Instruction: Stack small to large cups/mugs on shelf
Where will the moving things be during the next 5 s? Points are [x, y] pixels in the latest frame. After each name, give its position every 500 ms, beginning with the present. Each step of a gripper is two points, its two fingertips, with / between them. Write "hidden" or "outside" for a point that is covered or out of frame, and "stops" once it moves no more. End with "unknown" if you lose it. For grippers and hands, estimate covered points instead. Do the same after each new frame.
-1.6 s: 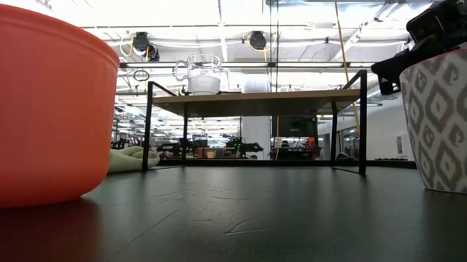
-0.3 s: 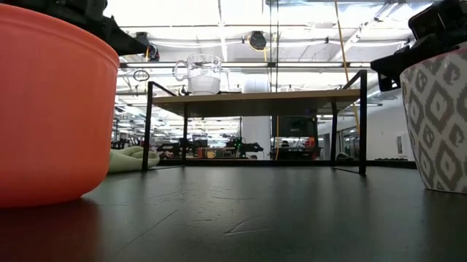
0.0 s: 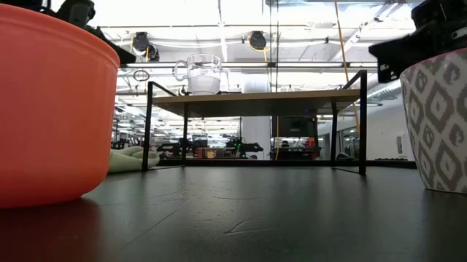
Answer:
left gripper: [136, 58]/[134, 60] [133, 61]/[130, 63] [130, 64]/[128, 66] [130, 65]/[128, 67] [130, 65]/[128, 67] [130, 65]/[128, 67] [129, 66]/[127, 68] [129, 69]/[126, 71] [127, 73]/[125, 75] [127, 77]/[125, 79] [126, 80]/[124, 82]
right gripper: [369, 48]/[371, 52] [345, 39]/[347, 44] [317, 27]/[319, 31] [292, 17]/[294, 20] [255, 16]/[257, 19] [231, 24]/[233, 28] [221, 33]/[223, 37] [210, 35]/[213, 38] [203, 31]/[206, 34] [202, 36]/[205, 39] [203, 42]/[206, 45]

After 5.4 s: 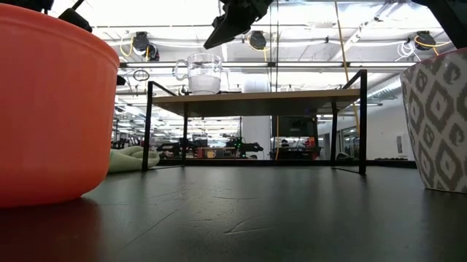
clear glass mug: [201, 74] [201, 74] [200, 75] [199, 75] [205, 73] [217, 71] [216, 70] [215, 69] [214, 68] [214, 72] [213, 75]
right gripper: [204, 46]/[207, 49] [203, 56]/[206, 60] [203, 61]/[207, 64] [204, 65]/[208, 69] [211, 60]/[215, 64] [223, 49]/[227, 53] [224, 49]/[228, 52] [225, 48]/[229, 52] [226, 47]/[230, 51] [224, 55]/[228, 58] [221, 55]/[225, 59]

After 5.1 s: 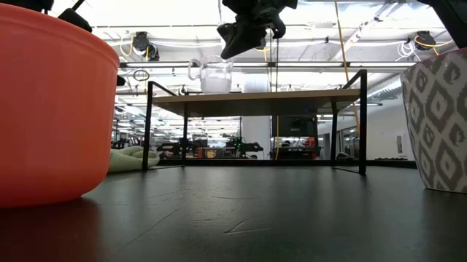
left gripper: [126, 81]/[124, 83] [126, 81]/[124, 83] [127, 78]/[125, 80] [146, 57]/[144, 60] [151, 59]/[149, 62] [156, 60]/[154, 63] [161, 61]/[159, 64] [171, 63]/[169, 66] [185, 69]/[183, 72] stops
right gripper: [220, 55]/[224, 59] [220, 53]/[224, 57] [218, 29]/[221, 32] [220, 24]/[223, 27] [251, 27]/[254, 30] [283, 30]/[286, 33] [315, 33]/[318, 36] [321, 45]/[323, 49] [322, 49]/[324, 53] stops

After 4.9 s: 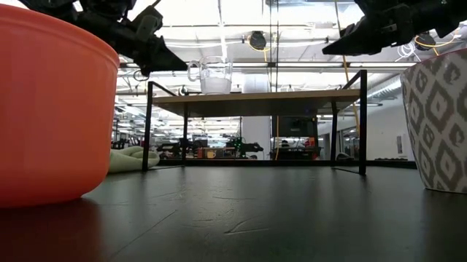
clear glass mug: [213, 75] [213, 75] [215, 75] [217, 75] [219, 75] [220, 75] [221, 75] stops
left gripper: [188, 67]/[186, 70] [189, 68]/[187, 71] [193, 66]/[190, 69] [196, 64]/[194, 67] [196, 62]/[193, 65] [195, 67]/[193, 70] [202, 70]/[199, 74] [207, 66]/[205, 70] [199, 69]/[196, 72] [194, 36]/[192, 39] [200, 31]/[197, 34]
right gripper: [322, 49]/[324, 53] [322, 49]/[324, 53] [322, 49]/[324, 53] [322, 49]/[324, 53] [323, 55]/[325, 59] [322, 56]/[325, 60] [322, 55]/[324, 59] [323, 58]/[325, 62] stops

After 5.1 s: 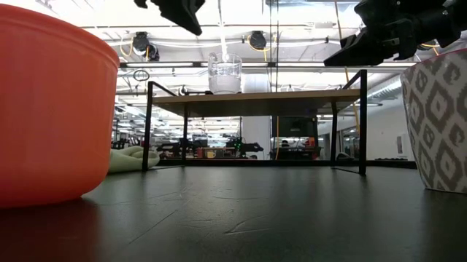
clear glass mug: [225, 74] [225, 74] [225, 74] [223, 74] [223, 74] [221, 75] [212, 69] [202, 62] [196, 63] [191, 70] [189, 73]
left gripper: [201, 32]/[198, 35] [218, 32]/[215, 34] [208, 44]/[213, 45] [203, 58]/[213, 58] [204, 61]/[216, 60] [209, 67]/[216, 65] [202, 60]/[206, 58] [193, 47]/[196, 46] [187, 47]/[191, 46] [184, 59]/[188, 58] [182, 64]/[186, 63]

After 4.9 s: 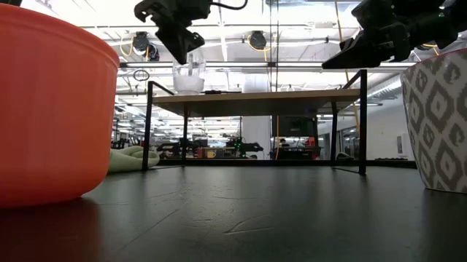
left gripper: [182, 65]/[186, 63] [183, 63]/[187, 62] [183, 61]/[188, 60] [183, 61]/[187, 59] [182, 62]/[187, 61] [182, 66]/[187, 64] [182, 67]/[187, 66] [182, 73]/[187, 72] [180, 76]/[185, 76] [190, 45]/[194, 45] [171, 17]/[176, 16]

